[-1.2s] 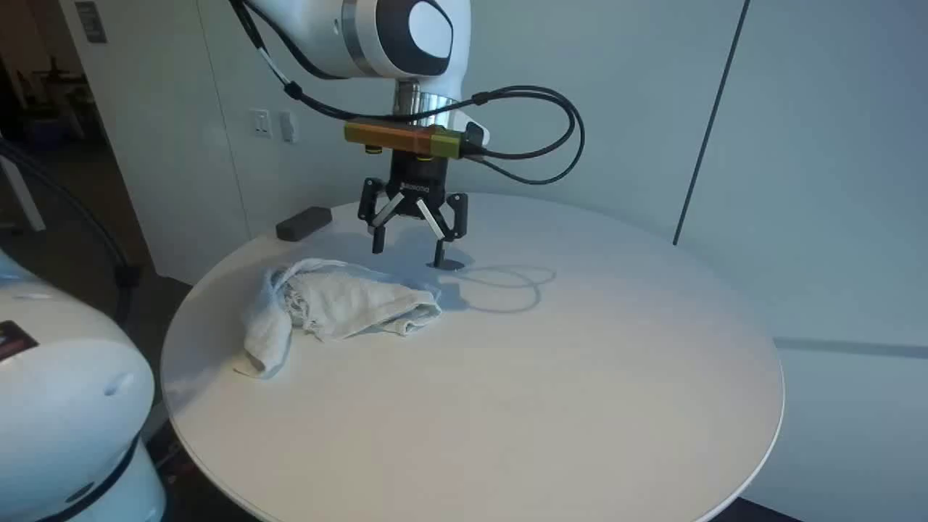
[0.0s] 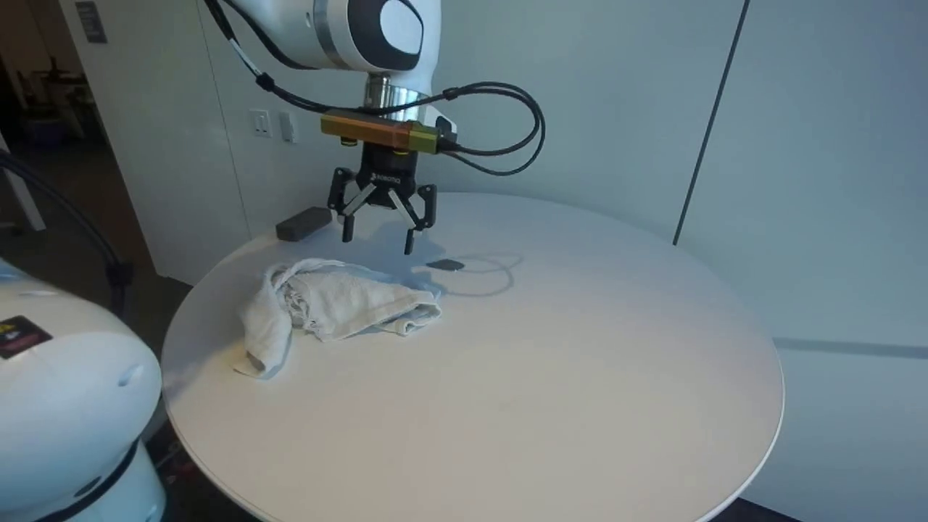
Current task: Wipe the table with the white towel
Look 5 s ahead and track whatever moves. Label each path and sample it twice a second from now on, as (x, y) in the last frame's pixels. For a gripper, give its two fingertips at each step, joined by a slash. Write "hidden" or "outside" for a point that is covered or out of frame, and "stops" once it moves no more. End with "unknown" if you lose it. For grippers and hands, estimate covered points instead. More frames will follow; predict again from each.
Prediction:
white towel: (334, 309) (326, 308) (318, 308) (313, 307) (360, 305) (417, 288) (457, 255) (436, 246) (423, 253) (437, 271) (431, 271)
gripper: (408, 254)/(351, 243) (357, 315)/(310, 295) (333, 326)/(312, 314) (332, 317)/(331, 316) (369, 287)/(367, 286) (421, 252)/(420, 252) (474, 217)/(474, 218) (444, 253)/(444, 253) (425, 250)/(425, 250) (467, 283)/(466, 283) (422, 252)/(421, 252)

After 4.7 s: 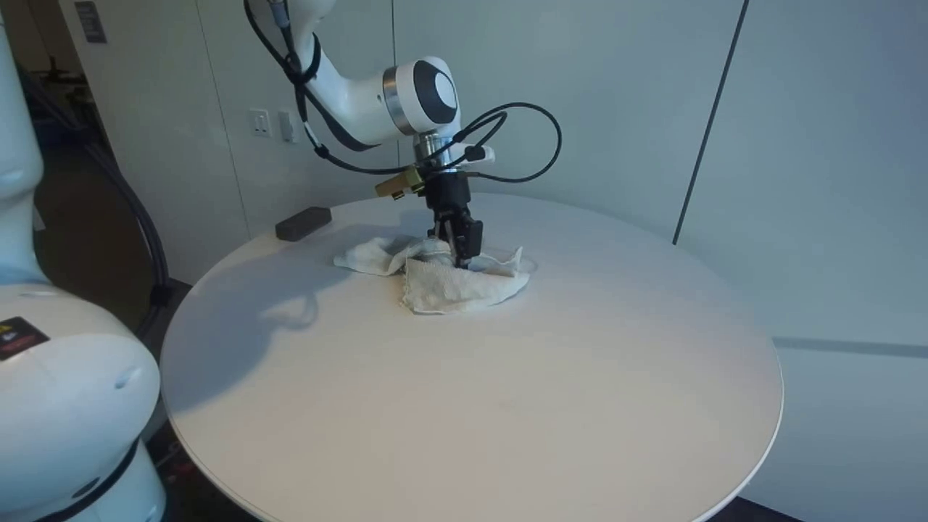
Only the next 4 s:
white towel: (444, 277) (425, 268) (446, 277) (445, 275) (419, 258) (418, 240) (405, 243) (379, 255) (360, 264)
gripper: (462, 279)/(461, 279) (413, 243)/(412, 243) (477, 279)/(476, 279) (489, 284)/(488, 284) (435, 242)/(434, 243) (440, 213)/(438, 213) (407, 200)/(405, 201) (359, 243)/(353, 243) (362, 246)/(346, 245)

